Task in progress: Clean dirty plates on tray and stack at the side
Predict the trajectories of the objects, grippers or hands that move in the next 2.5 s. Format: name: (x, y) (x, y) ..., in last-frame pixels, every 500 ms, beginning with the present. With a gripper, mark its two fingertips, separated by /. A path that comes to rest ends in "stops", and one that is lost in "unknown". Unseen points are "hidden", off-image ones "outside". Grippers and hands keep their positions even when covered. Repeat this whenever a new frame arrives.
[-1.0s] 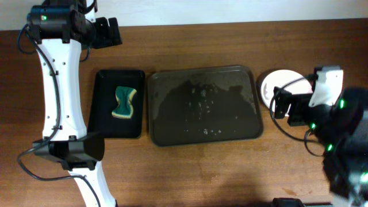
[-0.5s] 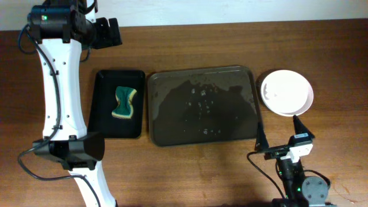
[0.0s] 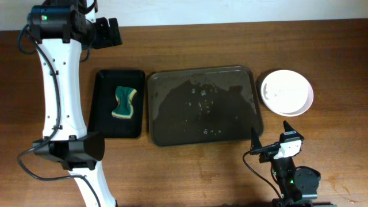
robot's left gripper: (86, 43)/(117, 37) (90, 49)/(122, 44) (80, 98)/(113, 96) (86, 131)/(118, 129) stops

